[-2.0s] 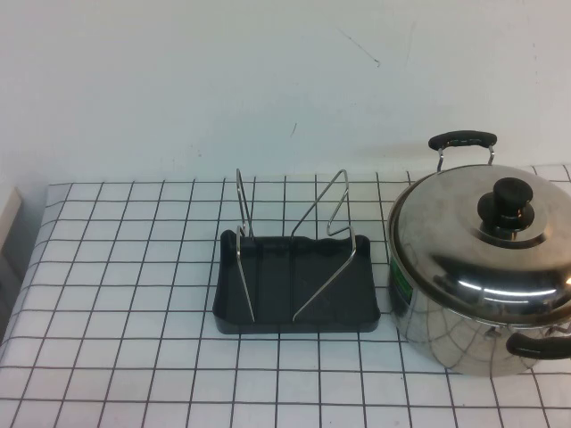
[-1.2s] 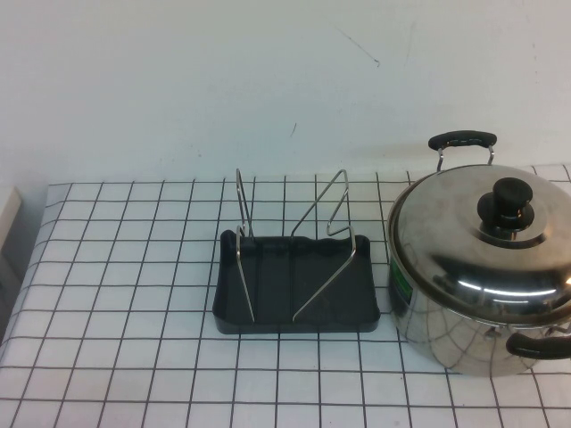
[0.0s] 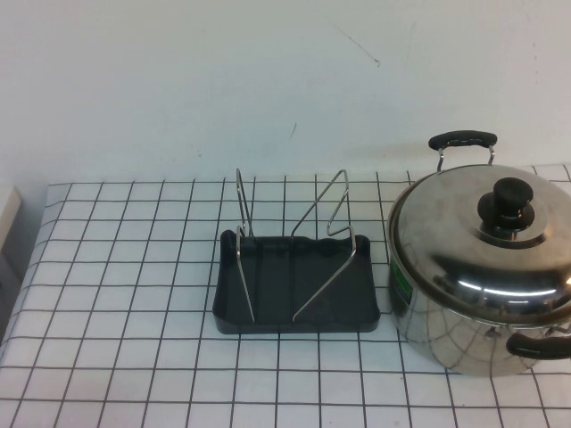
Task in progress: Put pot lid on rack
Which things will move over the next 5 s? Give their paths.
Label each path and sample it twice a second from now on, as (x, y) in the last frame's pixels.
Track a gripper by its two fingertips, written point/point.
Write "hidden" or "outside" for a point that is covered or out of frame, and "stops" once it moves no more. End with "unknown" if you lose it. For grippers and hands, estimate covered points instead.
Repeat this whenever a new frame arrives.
steel pot lid with black knob: (495, 241) (495, 241) (495, 241) (495, 241) (495, 241) (495, 241) (495, 241) (495, 241) (502, 219) (537, 179) (532, 207)
robot's right gripper: outside outside outside outside outside outside (473, 178)/(530, 161) (467, 196)/(522, 184) (483, 189)/(515, 182) outside (554, 135)/outside

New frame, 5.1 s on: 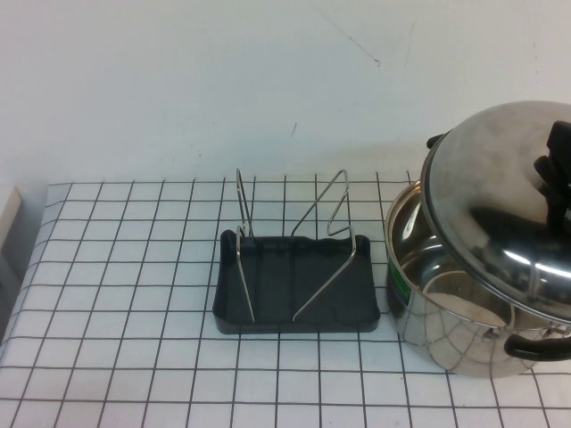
steel pot lid with black knob: (532, 210) (525, 225) (511, 230) (466, 201) (440, 178) (434, 176) (403, 167) (373, 158) (346, 145) (343, 160) (343, 175)
robot's left gripper: outside outside outside (88, 358)/(88, 358) (184, 209)/(193, 191) (343, 135)/(376, 115) (385, 108)/(426, 85) (419, 106)/(435, 93) (420, 97)/(427, 93) (423, 108)/(433, 109) (417, 160)/(429, 164)
robot's right gripper: (554, 136)/outside (544, 151)/outside (530, 161)/(566, 156) (473, 125)/(504, 119) (459, 98)/(489, 88) (455, 95)/(485, 83) (447, 98)/(477, 83) (438, 110)/(468, 93) (426, 115)/(486, 77) (542, 115)/outside outside

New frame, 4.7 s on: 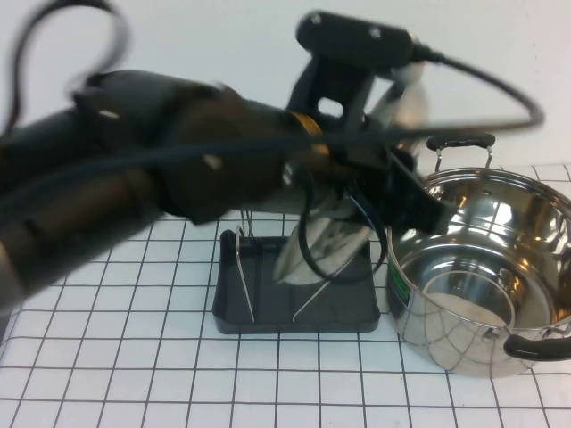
steel pot lid with black knob: (350, 178) (337, 172) (324, 177) (316, 188) (310, 207) (306, 225) (298, 220) stops
robot's left gripper: (455, 168)/(467, 172) (435, 141)/(447, 144) (431, 167)/(442, 170) (428, 181)/(440, 184) (424, 204)/(434, 206) (370, 216)/(424, 228) (334, 181)/(394, 192) (313, 144)/(369, 158) (214, 220)/(215, 221) (116, 385)/(116, 385) (115, 420)/(115, 421)

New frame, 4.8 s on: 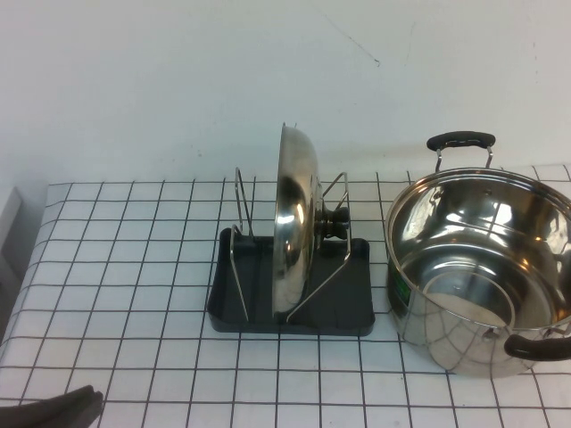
robot's left gripper: (113, 416)/(113, 416) (115, 421)/(115, 421) (115, 421)/(115, 421) (115, 421)/(116, 421) (115, 421)/(115, 421) (115, 421)/(115, 421) (115, 421)/(115, 421) outside (4, 419)/(4, 419) outside outside

